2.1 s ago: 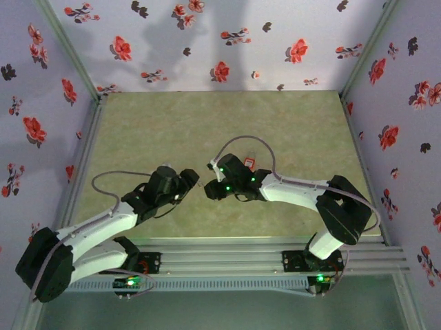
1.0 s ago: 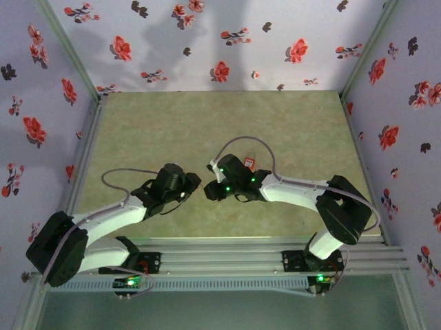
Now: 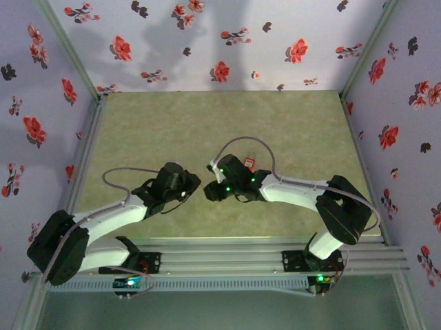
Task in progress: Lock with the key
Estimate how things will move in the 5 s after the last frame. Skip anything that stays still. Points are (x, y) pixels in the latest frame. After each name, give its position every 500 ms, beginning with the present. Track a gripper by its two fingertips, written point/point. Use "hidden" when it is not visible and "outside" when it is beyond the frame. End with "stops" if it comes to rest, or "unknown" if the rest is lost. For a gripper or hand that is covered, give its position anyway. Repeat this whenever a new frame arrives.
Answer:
black padlock: (203, 188) (203, 188) (203, 188) (202, 188) (201, 188) (200, 189) (198, 190) stops
robot's left gripper: (200, 181)/(200, 180) (198, 181)/(199, 181) (198, 181)/(198, 181) (198, 180)/(198, 179) (196, 180)/(197, 180) (195, 181)/(196, 180) (194, 182)/(194, 181) (193, 182)/(193, 181) (188, 182)/(190, 179) (184, 188)/(189, 182) (186, 195)/(192, 188)
robot's right gripper: (206, 192)/(212, 189) (203, 194)/(212, 190) (203, 195)/(209, 192) (204, 194)/(207, 193) (204, 194)/(205, 193) stops

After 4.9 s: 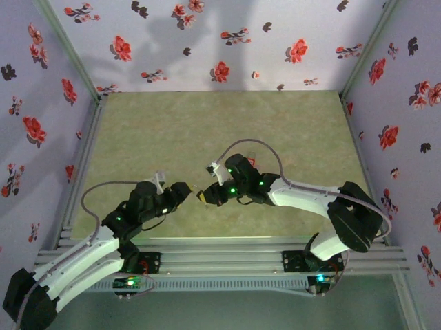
black padlock: (196, 192) (196, 192) (195, 194) (193, 196) (192, 199) (191, 200) stops
silver keys on ring: (205, 203) (205, 202) (203, 204) (202, 205) (201, 207) stops
robot's right gripper: (203, 196)/(204, 196) (202, 196)/(203, 196) (201, 197)/(202, 197) (199, 199)/(200, 199) (198, 202)/(198, 202) stops

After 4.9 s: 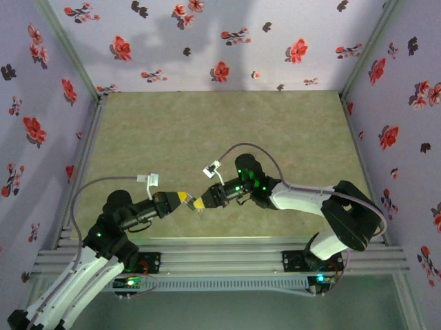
black padlock: (189, 201) (189, 201) (189, 199) (190, 199) (190, 197) (190, 195) (191, 192) (190, 191) (189, 190) (190, 190) (191, 195)
silver keys on ring: (198, 210) (199, 208) (198, 208) (198, 206) (198, 204) (199, 201) (200, 199) (198, 197) (198, 196) (200, 197) (200, 202)
robot's right gripper: (196, 204)/(196, 204) (195, 204)/(195, 204) (195, 203)/(195, 203) (196, 201)/(196, 201) (195, 198)/(195, 198) (196, 195)/(196, 196) (196, 193)/(196, 193) (194, 192)/(194, 192) (194, 190)/(194, 190) (196, 191)/(196, 191) (200, 189)/(204, 186)

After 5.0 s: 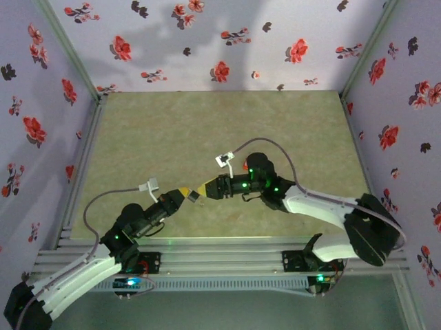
black padlock: (191, 195) (189, 194) (193, 187) (197, 181) (198, 179) (200, 178) (201, 178) stops
silver keys on ring: (200, 202) (198, 201) (203, 195) (207, 188) (209, 186) stops
robot's left gripper: (187, 189)/(187, 189) (185, 189)/(185, 189) (189, 183)/(189, 182) (193, 176)/(194, 176) (194, 174)/(194, 173) (196, 173)/(196, 173) stops
robot's right gripper: (200, 190)/(203, 187) (217, 183)/(229, 174) (221, 184)/(235, 178) (216, 186)/(226, 184) (212, 188)/(220, 187) (211, 185)/(217, 184) (210, 185)/(214, 184) (210, 184)/(213, 184) stops

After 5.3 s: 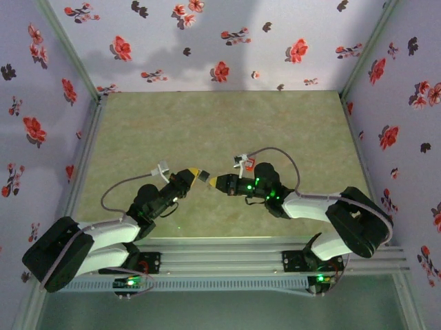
black padlock: (201, 175) (201, 175) (200, 175) (197, 176) (191, 174) (187, 178) (191, 184) (199, 185) (206, 186) stops
silver keys on ring: (209, 183) (209, 183) (208, 183) (208, 184) (207, 184) (213, 181) (219, 178) (224, 176) (229, 174) stops
robot's left gripper: (198, 170)/(198, 170) (197, 170)/(197, 169) (195, 170)/(196, 170) (194, 171)/(194, 170) (185, 168)/(185, 168) (181, 174)/(182, 173) (185, 181)/(185, 181) (195, 185)/(195, 185) (205, 182)/(206, 181) (209, 177)/(210, 177) (208, 178)/(209, 178)
robot's right gripper: (211, 181)/(211, 181) (211, 181)/(211, 181) (211, 181)/(211, 181) (211, 182)/(211, 182) (210, 183)/(210, 183) (217, 180)/(217, 180) (224, 177)/(224, 177) (229, 175)/(229, 175) stops

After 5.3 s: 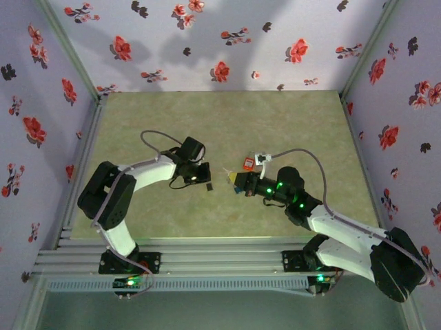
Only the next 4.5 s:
silver keys on ring: (228, 175) (227, 175) (227, 175) (227, 175) (227, 176) (227, 180) (226, 185) (224, 190) (219, 192) (217, 192)
robot's left gripper: (208, 179)/(209, 178) (208, 178)/(209, 178) (206, 182)/(209, 181) (206, 179)/(210, 179) (192, 161)/(208, 160) (164, 145)/(189, 146) (143, 150)/(169, 148) (132, 148)/(159, 144) stops
robot's right gripper: (232, 174)/(232, 174) (231, 175)/(231, 175) (231, 175)/(231, 175) (231, 175)/(231, 175) (231, 176)/(231, 176) (229, 180)/(229, 180) (229, 186)/(229, 186) (224, 190)/(224, 190) (218, 188)/(218, 188) (218, 183)/(218, 183)

